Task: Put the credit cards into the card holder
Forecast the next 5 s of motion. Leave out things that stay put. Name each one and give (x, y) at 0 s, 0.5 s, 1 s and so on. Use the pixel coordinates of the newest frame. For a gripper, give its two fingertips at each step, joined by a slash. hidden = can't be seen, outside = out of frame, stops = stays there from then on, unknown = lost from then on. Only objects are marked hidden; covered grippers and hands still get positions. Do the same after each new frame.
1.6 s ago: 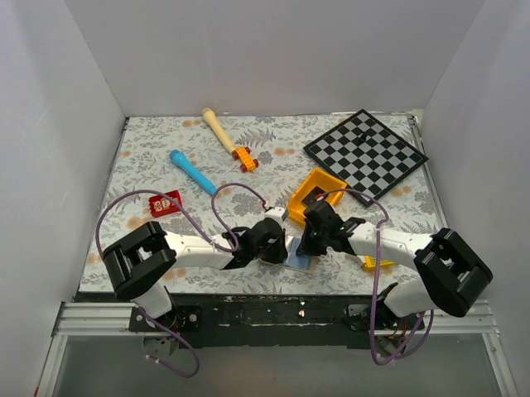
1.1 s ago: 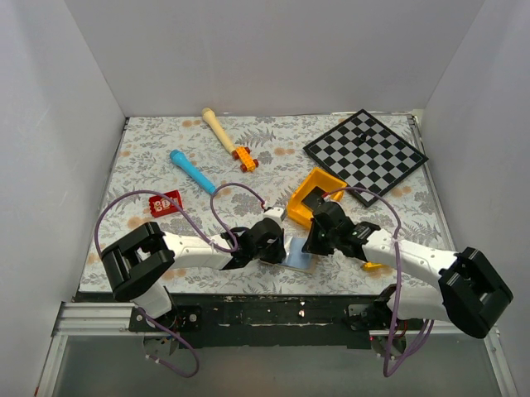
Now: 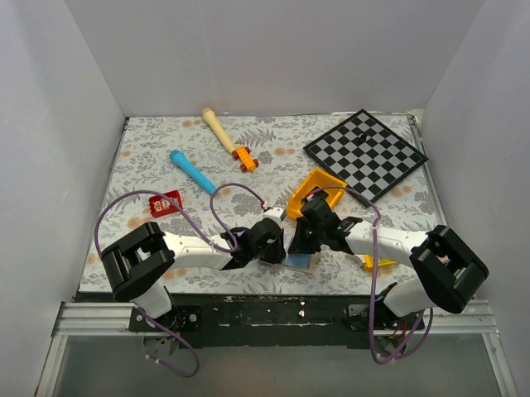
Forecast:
robot's left gripper: (283, 253)/(285, 254) (283, 253)/(284, 254) (265, 251)/(267, 251) (263, 242)/(264, 242) (286, 247)/(287, 248) (286, 253)/(287, 254) (285, 254)/(287, 254) (282, 253)/(284, 253) (279, 252)/(280, 252) (271, 252)/(273, 252) (263, 236)/(264, 236)

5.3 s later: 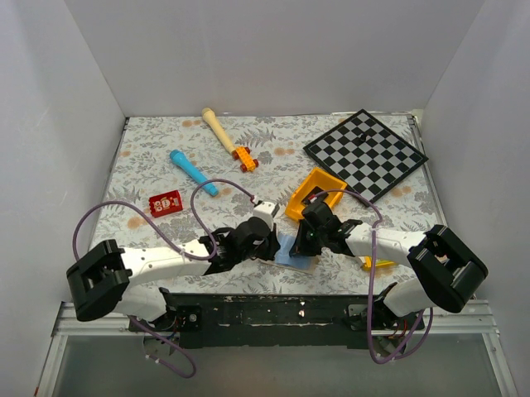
robot's right gripper: (291, 253)/(291, 253) (291, 253)/(291, 253) (291, 253)/(291, 253) (300, 247)/(300, 247) (286, 232)/(286, 232) (275, 227)/(281, 228) (281, 233)/(292, 235) (281, 240)/(285, 241) (295, 241)/(295, 241) (310, 254)/(310, 254) (316, 240)/(321, 241)

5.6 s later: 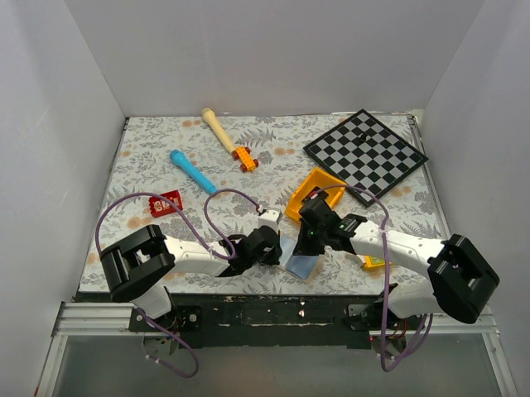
black credit card: (315, 198) (315, 198) (315, 198) (315, 198) (315, 198) (315, 198) (315, 198) (314, 199) (310, 196) (304, 192) (302, 193)
stack of black credit cards: (315, 198) (315, 198) (315, 198) (315, 198) (315, 198) (315, 198) (315, 198) (314, 199) (310, 197) (304, 193) (302, 194)
robot's left gripper: (279, 250)/(281, 251) (279, 250)/(281, 251) (279, 250)/(281, 251) (277, 244)/(279, 244) (258, 194)/(269, 195) (272, 176)/(281, 178) (269, 187)/(278, 188) (266, 185)/(274, 186) (263, 186)/(272, 187) (259, 192)/(267, 193) (259, 192)/(267, 194)
robot's right gripper: (294, 252)/(294, 252) (301, 261)/(301, 261) (319, 264)/(319, 264) (313, 207)/(320, 208) (331, 178)/(343, 183) (339, 191)/(350, 197) (331, 195)/(341, 201) (335, 198)/(338, 200) (334, 190)/(336, 191) (324, 184)/(327, 184) (316, 171)/(326, 172)

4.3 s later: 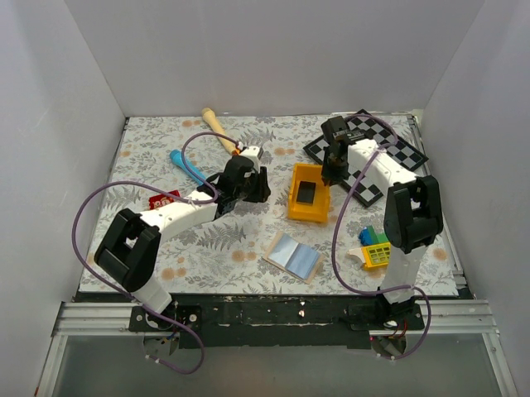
robot's right gripper: (327, 184)/(329, 184) (321, 181)/(330, 181) (303, 167)/(312, 168) (304, 182)/(316, 183) (306, 189)/(317, 190) (305, 191)/(316, 192) (303, 192)/(314, 193) (301, 192)/(311, 193) (299, 192)/(309, 194) (296, 185)/(306, 187) (302, 185)/(314, 187)

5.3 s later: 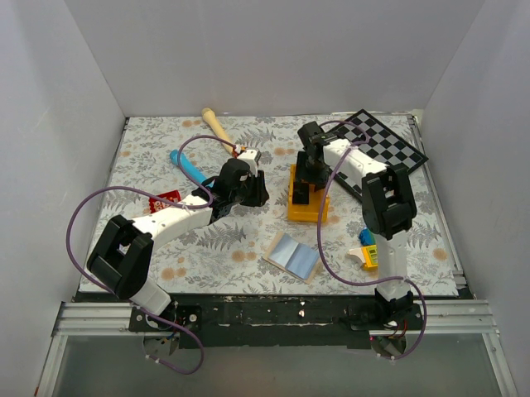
yellow plastic bin: (308, 193) (308, 193) (308, 193) (307, 192) (305, 192) (302, 192) (299, 191) (298, 191) (295, 191) (292, 191) (290, 191)
black credit card: (301, 193) (301, 193) (301, 193) (299, 192) (297, 192) (295, 192) (291, 191) (290, 191) (286, 192) (284, 193) (282, 193)
stack of black credit cards: (301, 194) (301, 194) (301, 194) (299, 193) (298, 193) (296, 192) (294, 192) (294, 192) (291, 192) (288, 192) (286, 192)
robot's right gripper: (300, 188)/(315, 190) (297, 190)/(311, 192) (296, 192)/(309, 195) (293, 191)/(305, 194) (292, 188)/(304, 191) (296, 189)/(300, 190) (296, 189)/(296, 189) (295, 188)/(295, 188) (292, 190)/(292, 190) (288, 191)/(289, 192) (284, 191)/(286, 191)

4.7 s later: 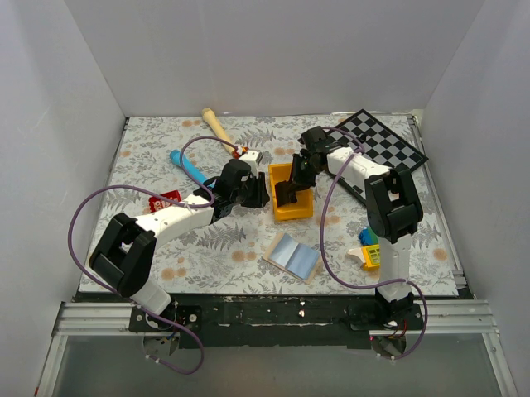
black credit card: (283, 194) (281, 193) (284, 184) (288, 176) (310, 185) (316, 199) (321, 204) (326, 206) (332, 209) (333, 213) (284, 223)
robot's left gripper: (262, 197)/(268, 198) (262, 197)/(268, 198) (262, 198)/(268, 198) (260, 196)/(267, 197) (258, 183)/(268, 183) (262, 194)/(272, 195) (263, 192)/(271, 195) (265, 195)/(272, 196) (274, 200)/(282, 202) (271, 202)/(281, 203) (239, 218)/(247, 216)
robot's right gripper: (286, 190)/(288, 191) (283, 192)/(285, 192) (282, 193)/(282, 193) (291, 176)/(291, 176) (318, 182)/(318, 182) (323, 197)/(323, 197) (309, 202)/(309, 202) (317, 198)/(317, 198) (343, 204)/(343, 204) (338, 210)/(338, 210) (285, 224)/(285, 224)

